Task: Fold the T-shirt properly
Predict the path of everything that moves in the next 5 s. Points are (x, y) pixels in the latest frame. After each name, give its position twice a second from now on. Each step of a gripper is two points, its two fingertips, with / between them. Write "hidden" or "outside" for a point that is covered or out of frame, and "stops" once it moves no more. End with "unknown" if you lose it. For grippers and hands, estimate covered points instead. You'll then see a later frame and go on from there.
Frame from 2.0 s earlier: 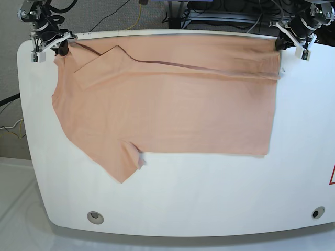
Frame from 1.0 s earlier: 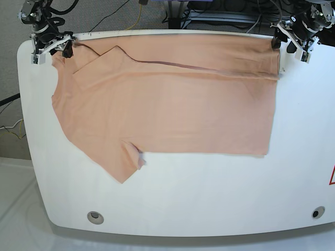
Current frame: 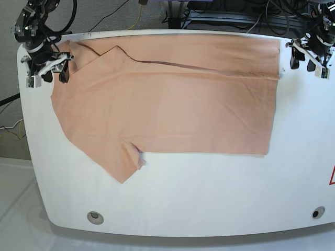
robot's left gripper: (308, 72)/(294, 70) (304, 90)/(289, 87) (282, 112)/(268, 107) (281, 127)/(267, 123) (289, 130)/(276, 129) (295, 132)/(282, 131) (293, 132)/(279, 132) (287, 134)/(273, 134) (286, 134)/(272, 133) (286, 135)/(273, 135) (280, 141)/(267, 141)
robot's right gripper: (66, 82)/(53, 81) (67, 90)/(54, 90) (75, 117)/(61, 118) (79, 139)/(67, 137) (86, 152)/(76, 148) (83, 154)/(74, 149) (93, 148)/(82, 146) (102, 148)/(92, 145) (104, 149)/(94, 146) (106, 148)/(96, 146) (108, 148)/(98, 146)

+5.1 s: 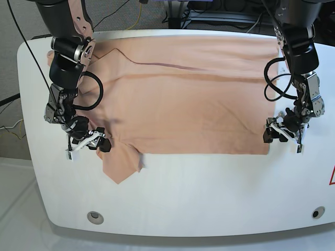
peach T-shirt: (164, 98) (164, 98) (164, 98) (164, 98) (164, 98) (164, 98) (163, 98) (162, 97) (161, 96) (158, 89) (157, 85)
robot's left gripper: (280, 142)/(267, 142) (278, 143)/(265, 144) (275, 144)/(262, 145) (272, 145)/(259, 145) (263, 144)/(258, 145) (262, 144)/(260, 144) (259, 143)/(259, 143) (259, 144)/(259, 144) (265, 149)/(265, 149) (276, 138)/(276, 138) (287, 135)/(287, 135)
robot's right gripper: (108, 148)/(98, 146) (108, 148)/(99, 146) (108, 147)/(99, 145) (108, 146)/(99, 144) (109, 146)/(99, 144) (108, 146)/(99, 144) (103, 144)/(102, 143) (102, 143)/(101, 143) (89, 140)/(88, 141) (84, 128)/(83, 128) (77, 117)/(75, 118)

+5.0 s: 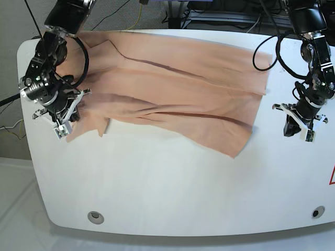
robot's left gripper: (287, 135)/(287, 135) (284, 127)/(284, 127) (287, 118)/(286, 118) (284, 110)/(283, 110) (268, 130)/(255, 128) (243, 139)/(232, 135) (239, 123)/(231, 120) (244, 126)/(236, 122) (255, 134)/(244, 130) (259, 146)/(242, 139) (263, 155)/(247, 151)
robot's right gripper: (77, 117)/(75, 118) (79, 104)/(78, 105) (79, 98)/(78, 98) (80, 91)/(79, 91) (80, 90)/(76, 91) (78, 91)/(76, 91) (92, 104)/(90, 105) (89, 105)/(87, 105) stops

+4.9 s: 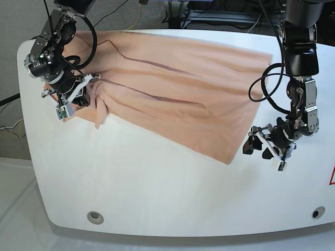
robot's left gripper: (263, 157)/(246, 153) (254, 159)/(238, 156) (249, 152)/(233, 150) (251, 151)/(235, 151) (233, 155)/(218, 154) (225, 154)/(210, 152) (227, 150)/(227, 150) (228, 150)/(228, 150) (228, 154)/(227, 154) (213, 146)/(213, 146) (209, 131)/(208, 131)

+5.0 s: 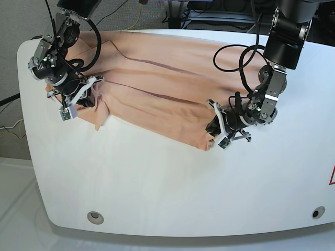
robot's left gripper: (209, 131)/(208, 131) (222, 128)/(222, 127) (225, 124)/(225, 123) (226, 131)/(225, 130) (232, 127)/(231, 127) (234, 147)/(225, 135) (219, 147)/(204, 129) (213, 144)/(198, 127) (213, 143)/(200, 128) (210, 137)/(205, 131) (210, 135)/(207, 133)

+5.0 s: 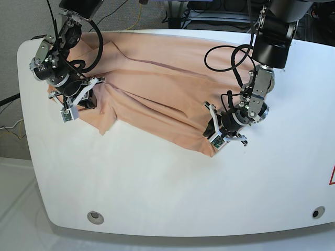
peach T-shirt: (162, 89) (163, 89) (163, 89) (164, 88) (164, 87) (164, 84) (164, 82) (164, 81) (164, 81) (167, 79) (171, 77)
robot's left gripper: (210, 135)/(207, 133) (213, 136)/(211, 134) (214, 133)/(213, 132) (211, 141)/(210, 140) (216, 144)/(215, 142) (221, 135)/(219, 133) (224, 113)/(222, 112) (231, 106)/(230, 104) (237, 105)/(236, 103) (238, 88)/(237, 86) (250, 86)/(250, 84)

